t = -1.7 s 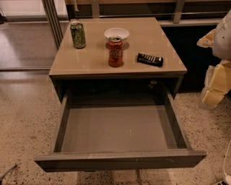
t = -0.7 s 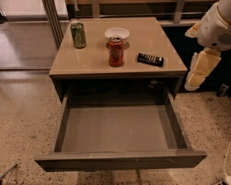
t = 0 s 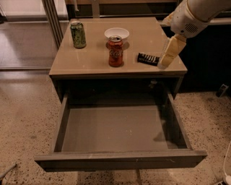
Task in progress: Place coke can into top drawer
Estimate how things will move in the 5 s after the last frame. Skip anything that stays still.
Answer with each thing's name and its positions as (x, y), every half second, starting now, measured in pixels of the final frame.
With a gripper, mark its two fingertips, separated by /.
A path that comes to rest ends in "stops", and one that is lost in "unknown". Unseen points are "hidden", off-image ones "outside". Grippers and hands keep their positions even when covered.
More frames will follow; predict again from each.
robot gripper with yellow fingers: (161, 67)/(163, 22) (144, 60)/(150, 20) (127, 56)/(135, 21) (127, 59)/(134, 26) (123, 61)/(130, 28) (118, 60)/(124, 29) (115, 59)/(119, 31) (113, 57)/(115, 38) (112, 55)/(114, 44) (112, 55)/(114, 44) (113, 56)/(116, 44)

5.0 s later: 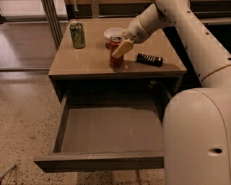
red coke can: (116, 51) (115, 56) (113, 61) (116, 65) (121, 80) (127, 95) (129, 102) (131, 107) (132, 109) (133, 111) (133, 112)
robot gripper with yellow fingers: (113, 56)/(116, 44) (112, 62)/(115, 49) (111, 67)/(114, 53) (113, 72)/(116, 57) (119, 87)/(121, 72) (125, 101)/(126, 87) (127, 109)/(128, 95) (129, 114)/(130, 100) (131, 116)/(132, 102) (132, 118)/(132, 104) (132, 118)/(132, 105)

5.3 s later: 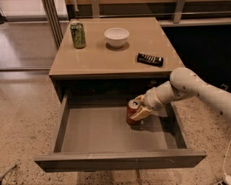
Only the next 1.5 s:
robot gripper with yellow fingers: (132, 119)/(132, 106) (133, 121)/(132, 102) (134, 123)/(132, 98) (135, 125)/(132, 96)

